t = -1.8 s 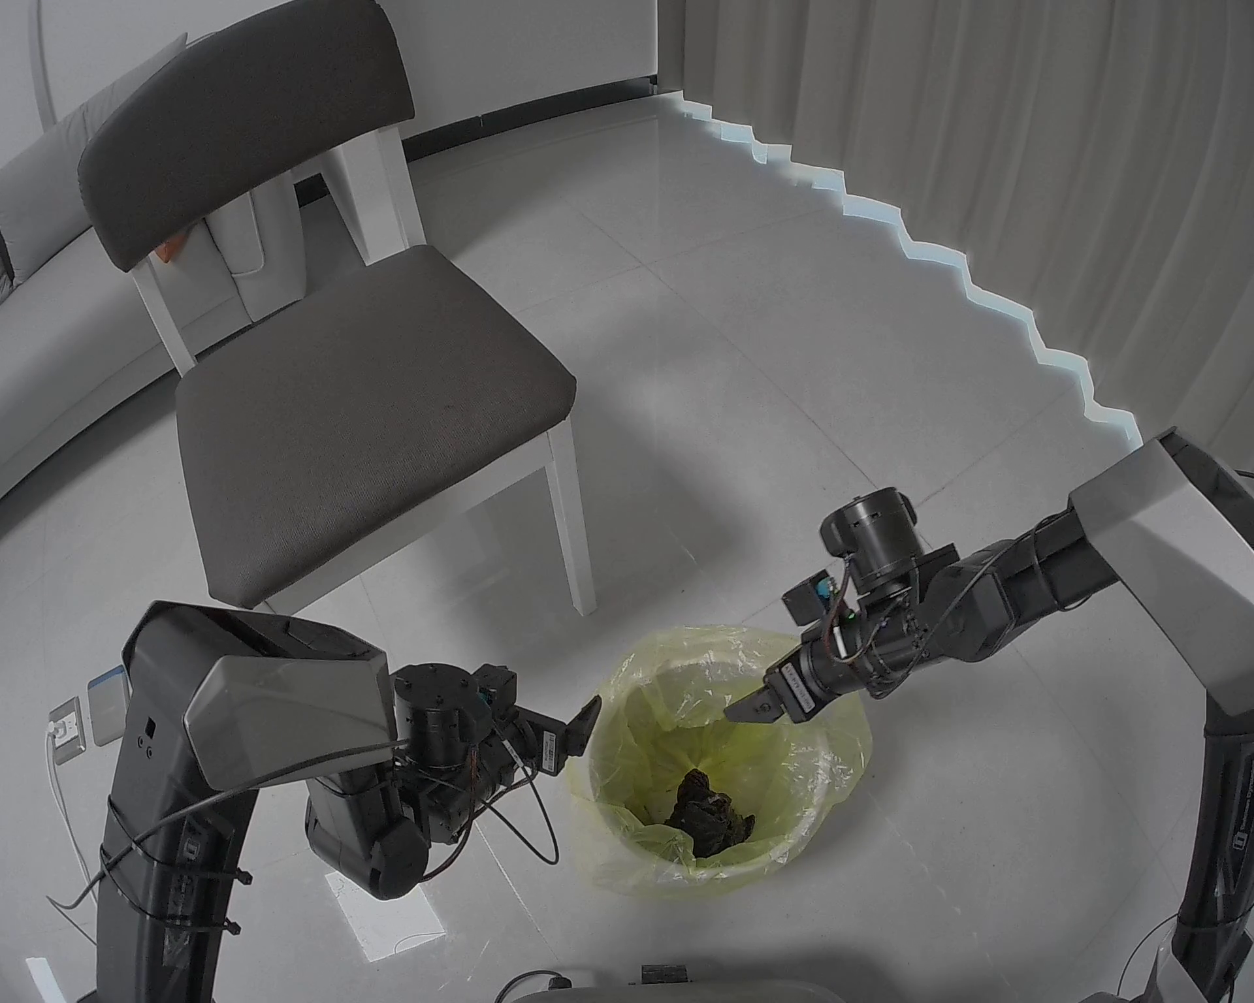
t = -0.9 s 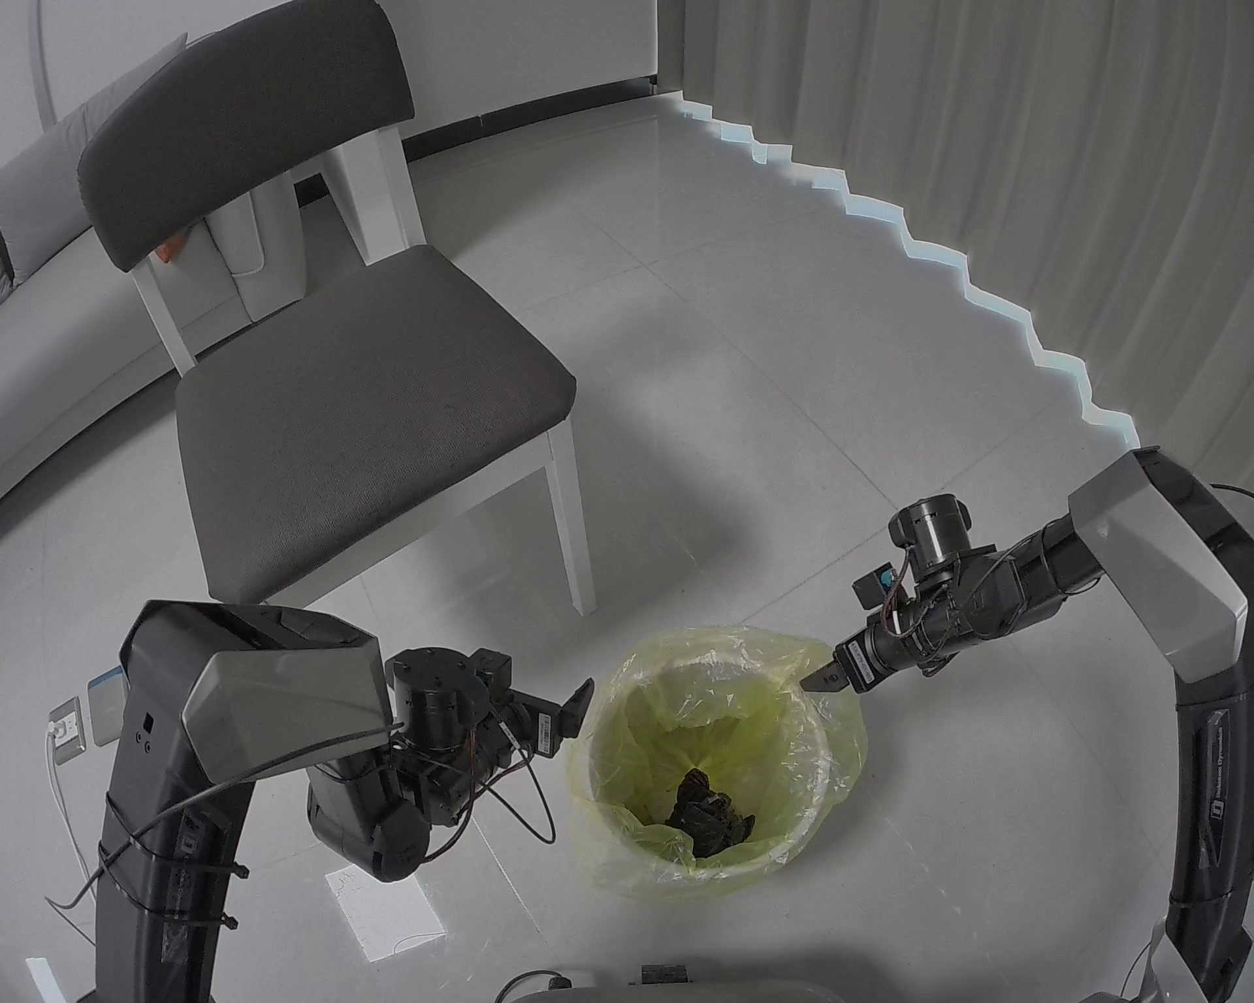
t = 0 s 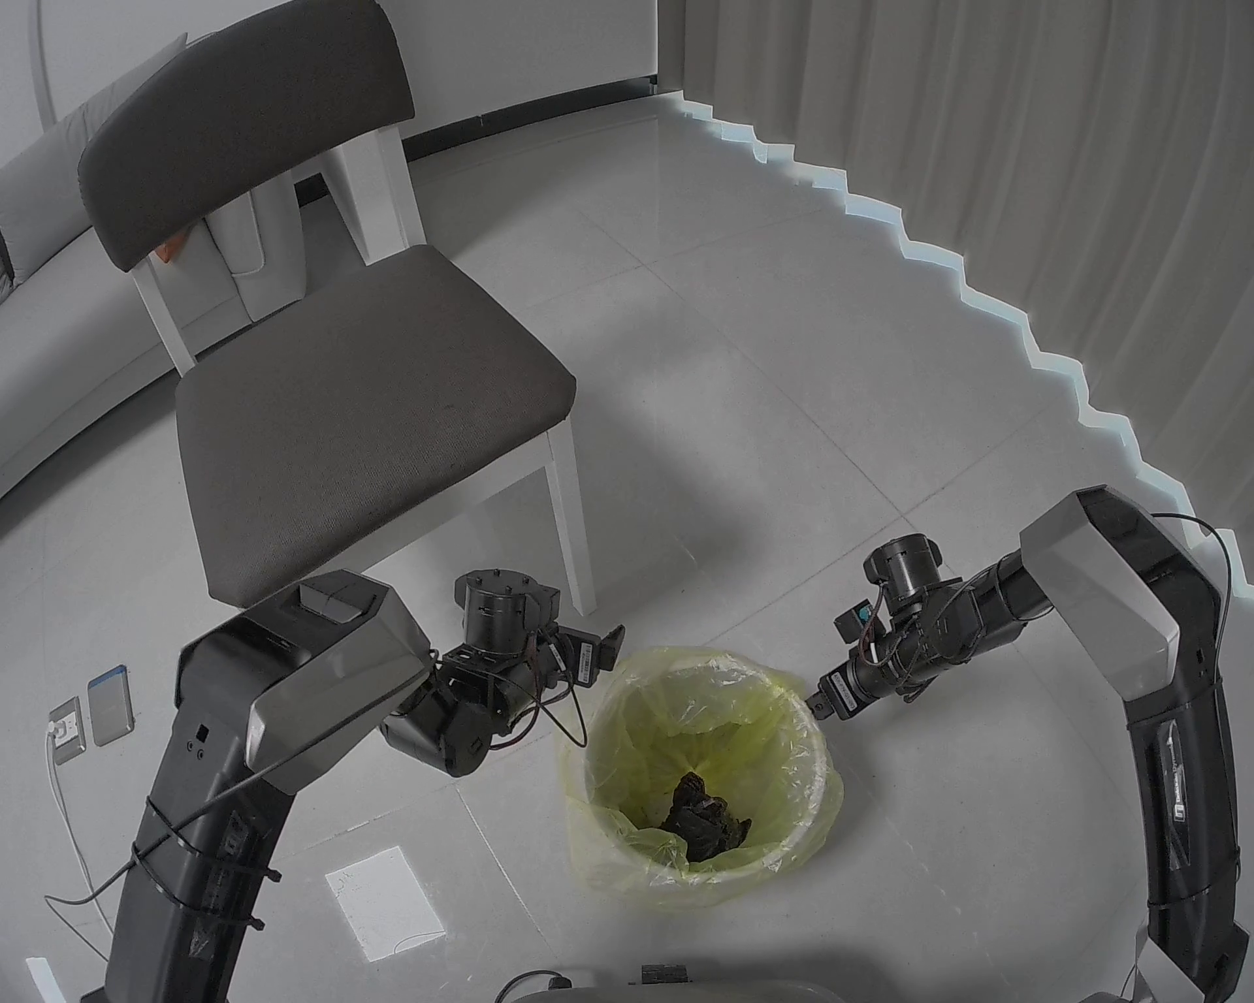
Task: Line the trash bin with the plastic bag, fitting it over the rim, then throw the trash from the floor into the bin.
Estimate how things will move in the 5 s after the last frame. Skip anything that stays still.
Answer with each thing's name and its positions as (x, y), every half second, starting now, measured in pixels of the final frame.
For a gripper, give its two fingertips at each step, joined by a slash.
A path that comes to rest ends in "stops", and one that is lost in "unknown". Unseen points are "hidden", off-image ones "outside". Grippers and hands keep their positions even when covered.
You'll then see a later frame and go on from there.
robot's left gripper: (541, 612)/(620, 634) (525, 629)/(602, 652) (446, 565)/(530, 577) (301, 467)/(399, 465) (154, 520)/(249, 524) (163, 538)/(254, 545) (310, 527)/(421, 542) (375, 567)/(491, 593) (383, 587)/(498, 617) (390, 597)/(505, 627) (394, 601)/(507, 631)
robot's right gripper: (796, 712)/(854, 675) (826, 665)/(887, 629) (890, 565)/(957, 535) (1045, 490)/(1113, 458) (1233, 633)/outside (1192, 614)/(1244, 554) (985, 583)/(1055, 545) (843, 640)/(907, 608) (788, 684)/(846, 652) (816, 670)/(872, 637) (878, 715)/(932, 671)

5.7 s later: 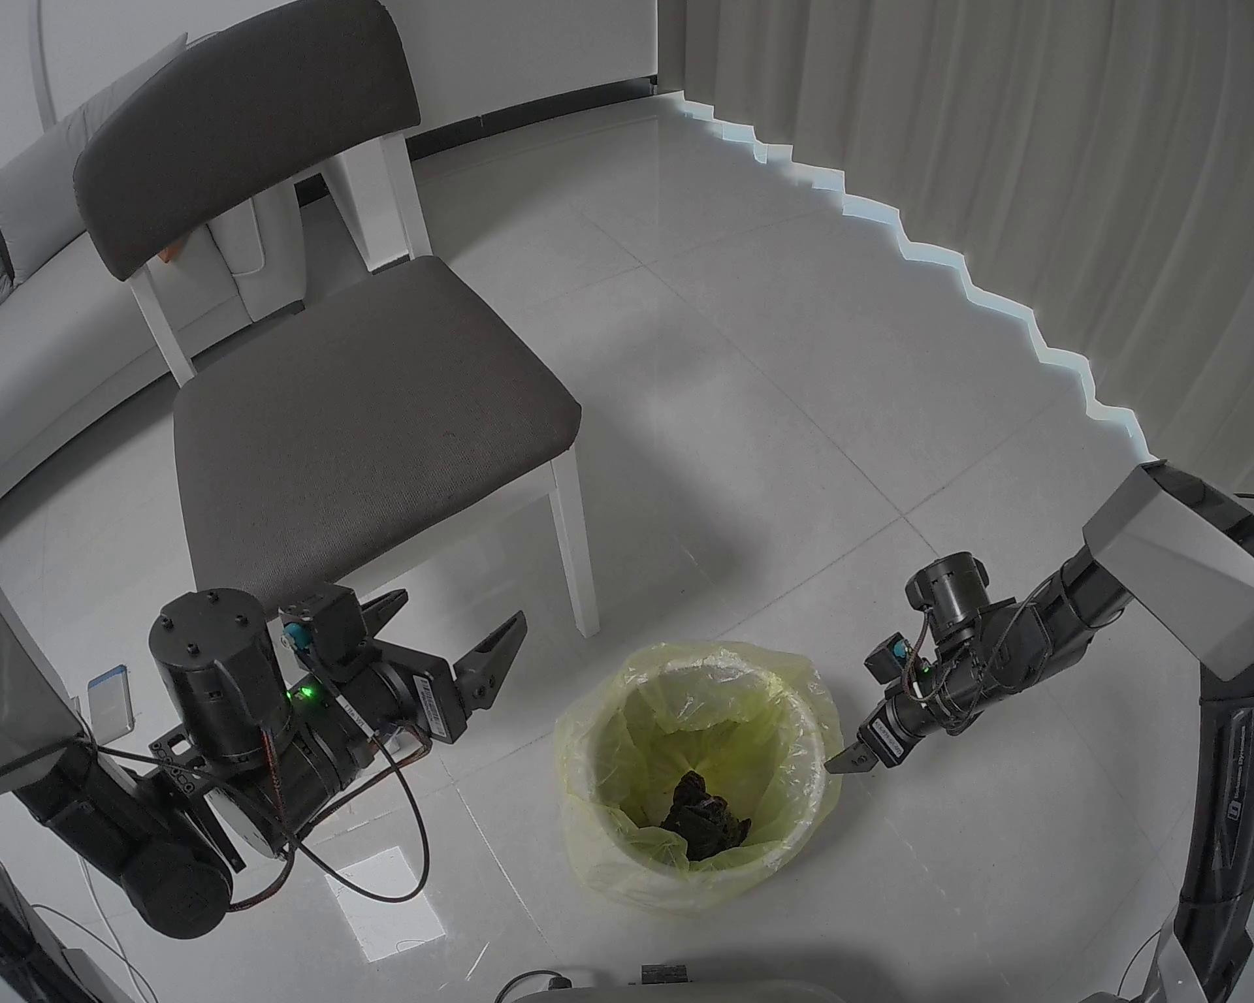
robot's left gripper: (409, 600)/(521, 627) (404, 597)/(516, 624) (477, 646)/(582, 679) (497, 676)/(586, 707) (501, 700)/(579, 729) (499, 707)/(575, 736) (517, 715)/(590, 742) (496, 664)/(573, 689) (546, 649)/(625, 678) (556, 659)/(633, 689) (547, 643)/(623, 663)
robot's right gripper: (830, 762)/(882, 706) (824, 733)/(875, 683) (820, 713)/(870, 668) (887, 665)/(941, 617) (923, 646)/(979, 590) (936, 654)/(991, 595) (937, 657)/(992, 594) stops

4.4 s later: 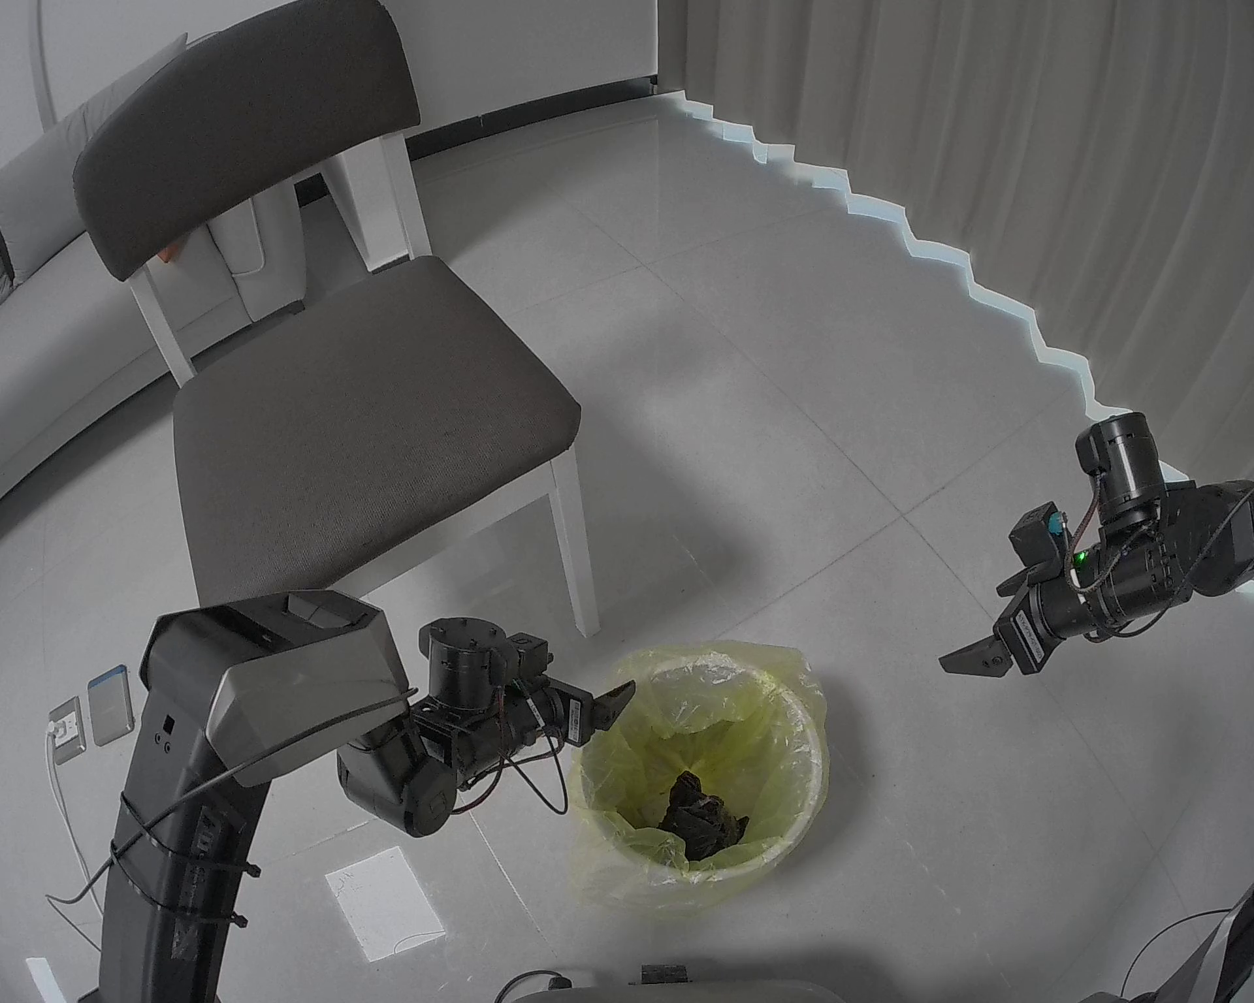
robot's left gripper: (553, 660)/(631, 690) (552, 648)/(628, 668) (541, 647)/(616, 666) (544, 675)/(617, 694) (499, 674)/(571, 688) (476, 657)/(550, 675) (425, 566)/(515, 607) (201, 569)/(273, 640) (71, 788)/(155, 829) (27, 832)/(92, 836) (29, 841)/(110, 859)
robot's right gripper: (945, 658)/(1000, 592) (944, 663)/(997, 595) (941, 667)/(994, 599) (943, 658)/(996, 589) (957, 646)/(1011, 581) (992, 627)/(1051, 569) (1110, 581)/(1173, 526) outside (1218, 798)/outside (1197, 825)/outside (1219, 803)/outside

